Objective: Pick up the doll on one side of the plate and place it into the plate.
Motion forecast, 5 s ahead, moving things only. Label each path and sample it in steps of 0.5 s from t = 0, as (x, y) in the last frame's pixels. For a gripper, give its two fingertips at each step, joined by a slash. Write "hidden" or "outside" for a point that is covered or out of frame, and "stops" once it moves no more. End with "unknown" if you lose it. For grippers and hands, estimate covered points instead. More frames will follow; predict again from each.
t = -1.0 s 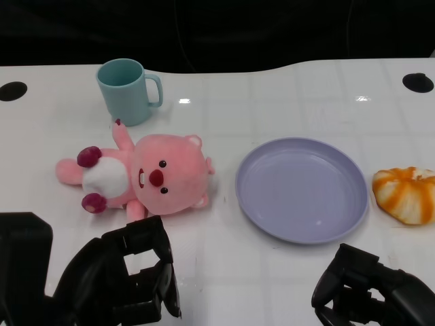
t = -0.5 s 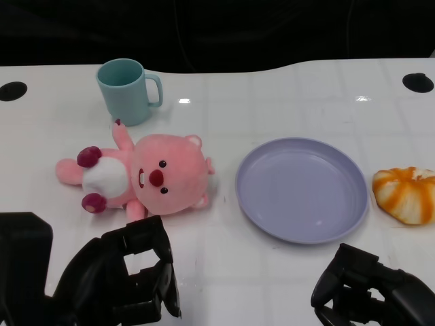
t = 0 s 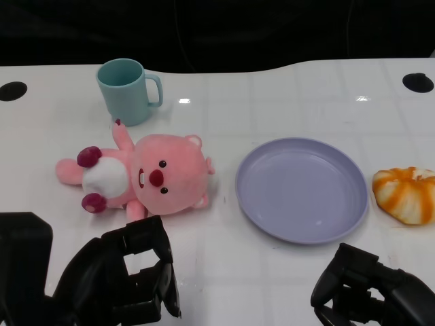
pink plush doll: (141, 175) (141, 175) (141, 175) (141, 175) (141, 175) (141, 174) (141, 173) (138, 169) (139, 173) (135, 177) (153, 164)
left gripper: (170, 265)/(172, 262) (169, 250)/(183, 244) (167, 239)/(178, 200) (161, 227)/(169, 165) (149, 212)/(153, 144) (137, 199)/(140, 129) (131, 195)/(135, 141) (126, 191)/(129, 148) (125, 194)/(131, 151) (123, 198)/(125, 154) (139, 184)/(141, 139)
right gripper: (315, 309)/(313, 304) (315, 309)/(312, 304) (310, 308)/(307, 303) (308, 308)/(304, 304) (309, 310)/(306, 306) (310, 312)/(307, 308) (313, 316)/(309, 312) (311, 320)/(307, 316) stops

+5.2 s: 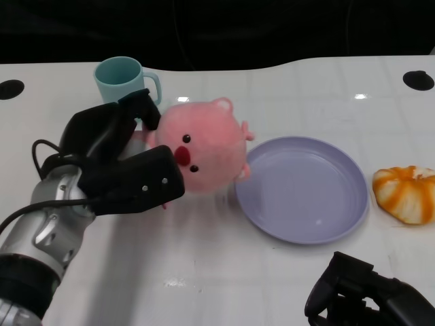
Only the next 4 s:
pink plush doll: (167, 153) (228, 147) (280, 160) (295, 168) (301, 181) stops
left gripper: (151, 174)/(154, 128) (213, 167)/(215, 120) (262, 178)/(262, 130) (277, 185)/(278, 139) (291, 174)/(302, 115) (290, 166)/(296, 91) (263, 183)/(272, 105) (236, 207)/(253, 151) (196, 225)/(220, 208)
right gripper: (309, 319)/(306, 314) (309, 319)/(305, 315) (302, 323)/(299, 319) (299, 325)/(296, 321) (300, 324)/(296, 320) (305, 321)/(302, 317) (309, 319)/(306, 315) stops

